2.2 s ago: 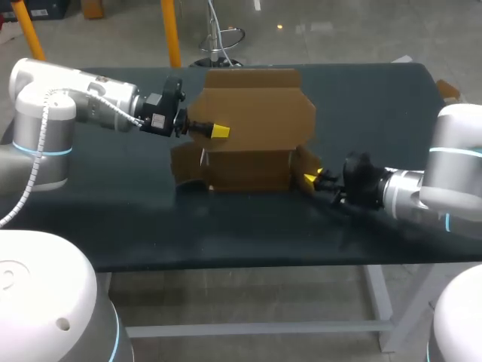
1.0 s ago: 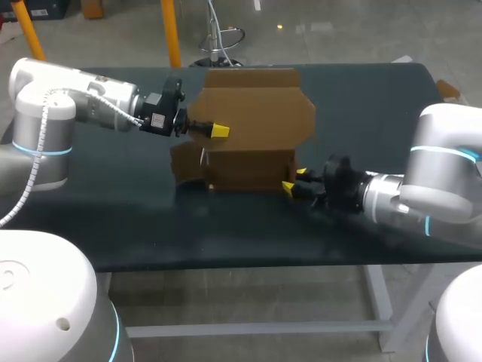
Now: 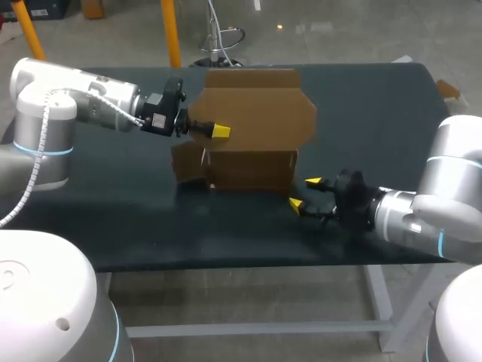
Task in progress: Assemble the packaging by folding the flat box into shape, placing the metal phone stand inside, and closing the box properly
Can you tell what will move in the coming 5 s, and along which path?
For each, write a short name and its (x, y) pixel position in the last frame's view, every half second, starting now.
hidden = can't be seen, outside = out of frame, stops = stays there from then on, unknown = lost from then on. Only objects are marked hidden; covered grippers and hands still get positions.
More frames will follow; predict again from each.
robot's right gripper: (304, 192) (319, 193) (321, 185) (308, 176) (302, 176) (298, 174) (296, 174) (297, 175) (295, 173) (294, 171) (294, 169)

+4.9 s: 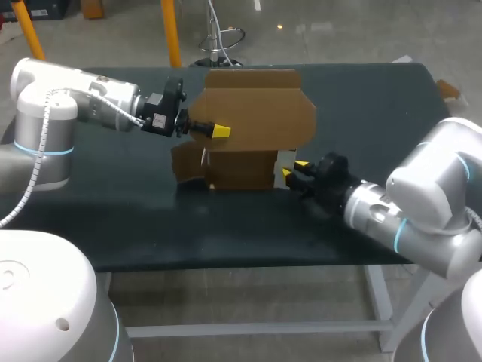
cardboard box: (247, 134) (247, 134) (246, 134) (246, 134) (246, 134) (245, 134) (244, 134) (243, 136) (244, 142) (247, 152) (249, 157)
robot's left gripper: (223, 131) (223, 131) (222, 131) (222, 130) (222, 130) (222, 130) (222, 130) (221, 130) (202, 127) (187, 129) (180, 129)

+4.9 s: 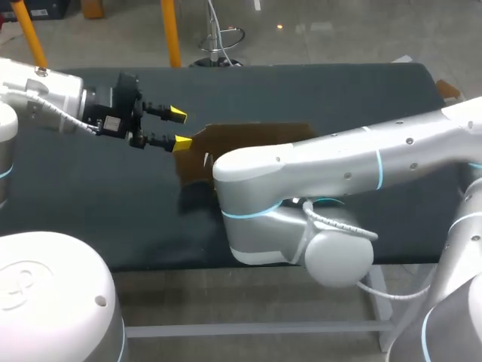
cardboard box: (249, 157) (249, 158) (250, 159) (250, 160) (251, 161) (253, 163) (257, 165) (263, 164) (267, 162) (271, 159) (274, 157)
robot's left gripper: (181, 129) (174, 129) (174, 129) (172, 129) (172, 129) (172, 127) (166, 130) (162, 128) (161, 130) (156, 134) (154, 135)

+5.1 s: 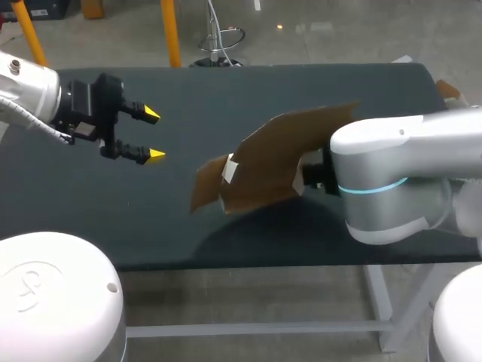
cardboard box: (275, 156) (277, 151) (279, 146) (281, 142) (279, 137) (274, 132) (270, 128) (267, 138) (264, 151) (263, 155) (264, 157)
robot's left gripper: (153, 136) (151, 138) (151, 138) (152, 138) (154, 137) (154, 137) (155, 138) (160, 140) stops
robot's right gripper: (307, 169) (308, 164) (309, 162) (308, 160) (313, 158) (313, 159) (315, 160) (314, 171) (314, 182) stops

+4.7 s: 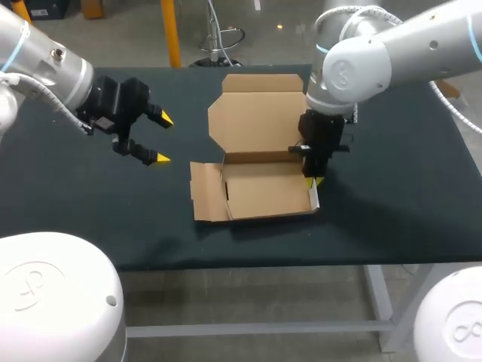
cardboard box: (263, 156) (264, 158) (264, 166) (263, 170) stops
robot's right gripper: (314, 183) (316, 186) (315, 193) (313, 194) (311, 191) (310, 192) (311, 193) (310, 195) (313, 199) stops

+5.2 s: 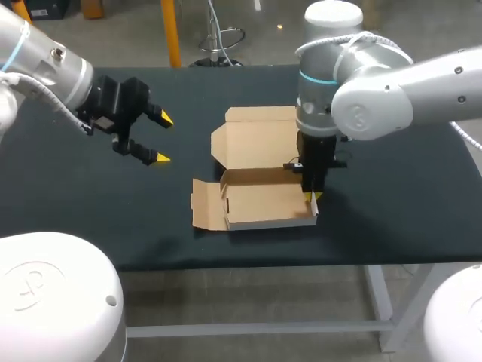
robot's left gripper: (163, 140) (163, 140) (163, 140) (175, 150) (172, 170) (172, 170) (180, 180) (186, 191) (193, 201) (200, 201) (208, 190)

